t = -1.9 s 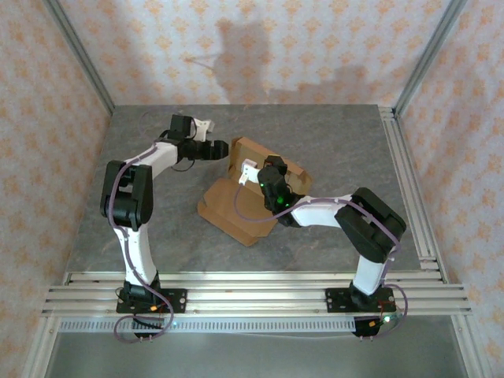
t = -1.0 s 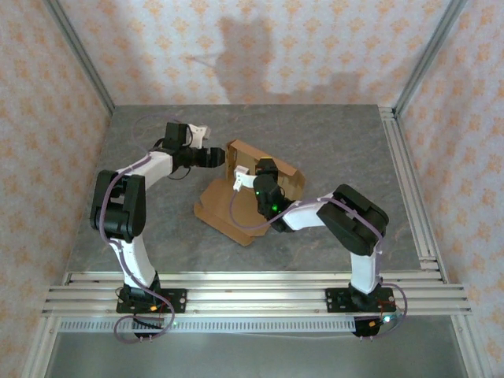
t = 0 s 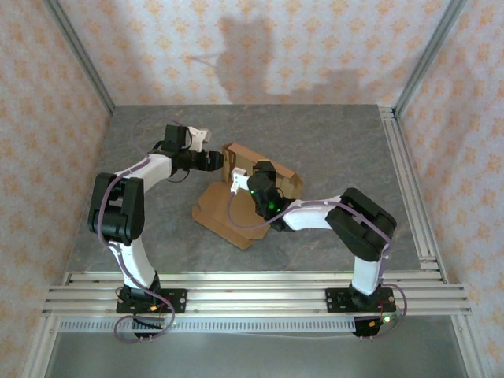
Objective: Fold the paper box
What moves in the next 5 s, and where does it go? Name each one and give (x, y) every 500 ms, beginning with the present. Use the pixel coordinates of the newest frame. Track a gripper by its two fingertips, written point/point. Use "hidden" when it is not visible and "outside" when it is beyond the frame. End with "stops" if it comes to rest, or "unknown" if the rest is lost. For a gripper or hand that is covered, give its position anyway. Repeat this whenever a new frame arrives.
brown cardboard box: (247, 195) (246, 195) (245, 195) (243, 195) (249, 192) (258, 190) (262, 196) (271, 205) (273, 206) (269, 211) (266, 214)
robot's left gripper: (211, 159)/(224, 160) (215, 160)/(226, 161) (221, 162)/(228, 163) (224, 163)/(226, 163) (223, 163)/(225, 163) (223, 165)/(225, 165) (233, 168)/(235, 169) (241, 174)/(244, 175) (240, 178)/(243, 179) stops
robot's right gripper: (264, 161)/(264, 160) (262, 160)/(262, 160) (260, 162)/(260, 162) (258, 162)/(258, 162) (250, 173)/(258, 156) (245, 162)/(263, 147) (263, 133)/(281, 130) (256, 143)/(270, 141) (254, 156)/(266, 155) (254, 164)/(263, 162) (255, 169)/(263, 166)

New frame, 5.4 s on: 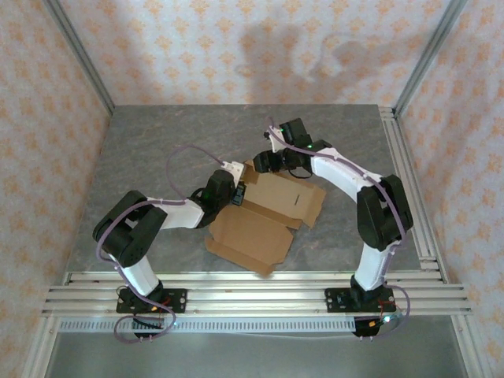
robot's right gripper: (255, 166)/(267, 163) (261, 147)/(273, 146) (255, 158)/(266, 158) (249, 159)/(259, 160) (249, 163)/(256, 163) (249, 165)/(256, 164) (251, 164)/(258, 163) (260, 169)/(270, 162) (260, 169)/(265, 160) (263, 163)/(263, 163) (260, 165)/(263, 157)

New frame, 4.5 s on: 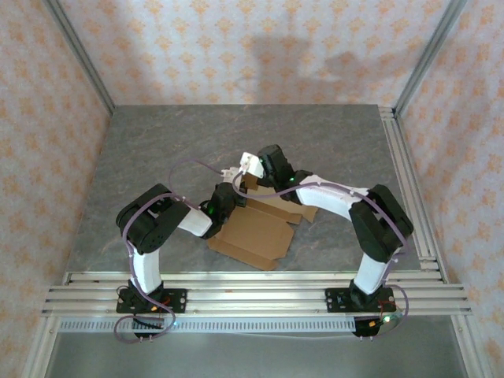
brown cardboard box: (262, 215) (265, 210) (266, 209) (266, 210) (266, 211) (266, 211) (267, 210) stops
robot's right gripper: (263, 163)/(263, 163) (261, 165)/(263, 158) (253, 166)/(269, 147) (250, 131)/(264, 133) (249, 155)/(258, 160) (251, 159)/(257, 162) (252, 158)/(258, 160) (252, 157)/(260, 158) (269, 146)/(286, 149) (284, 142)/(300, 146) (282, 145)/(299, 149)

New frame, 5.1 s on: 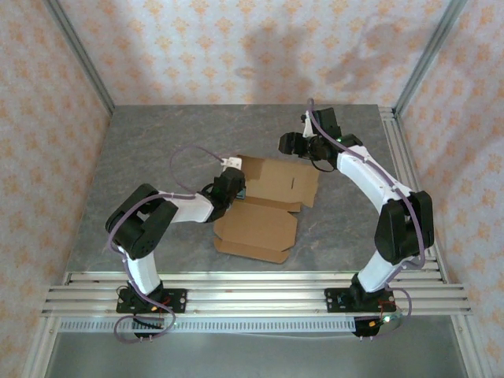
brown cardboard box: (265, 207) (265, 208) (265, 208) (261, 210) (259, 209) (260, 205) (260, 201) (259, 196) (257, 191) stops
robot's left gripper: (233, 176)/(237, 177) (224, 164)/(244, 166) (224, 158)/(241, 163) (232, 166)/(238, 168) (234, 167)/(235, 167) (227, 164)/(228, 165) (229, 167)/(230, 168) (228, 168)/(229, 168) (220, 167)/(221, 167) stops
robot's right gripper: (282, 145)/(299, 149) (284, 147)/(301, 150) (285, 149)/(302, 152) (286, 152)/(303, 155) (288, 151)/(305, 154) (288, 146)/(305, 149) (300, 145)/(316, 150) (315, 162)/(329, 170) (307, 182)/(316, 187) (290, 181)/(296, 185) (282, 179)/(284, 180)

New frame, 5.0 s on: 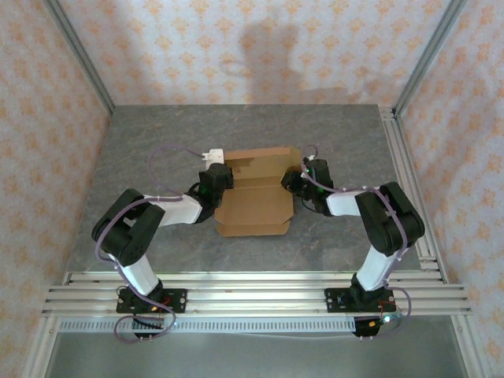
robot's right gripper: (282, 179)/(284, 180) (280, 184)/(281, 184) (278, 185)/(279, 185) (277, 183)/(278, 183) (264, 178)/(280, 171) (278, 138)/(294, 139) (276, 152)/(283, 154) (275, 150)/(286, 154) (270, 151)/(278, 154) (278, 149)/(291, 153) (322, 146)/(329, 150)

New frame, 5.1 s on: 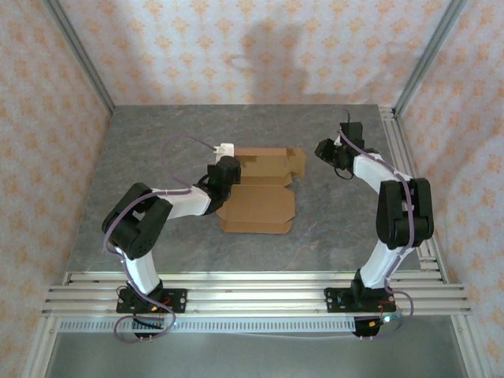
brown cardboard box: (259, 189) (259, 187) (260, 186) (260, 184) (261, 183) (263, 182) (265, 180) (265, 177) (266, 176) stops
robot's right gripper: (319, 150)/(326, 154) (304, 155)/(310, 158) (296, 167)/(303, 168) (289, 164)/(295, 163) (284, 164)/(291, 162) (282, 160)/(286, 159) (281, 155)/(286, 153) (285, 151)/(285, 151) (280, 150)/(285, 148) (281, 146)/(282, 146) (278, 146)/(281, 144)

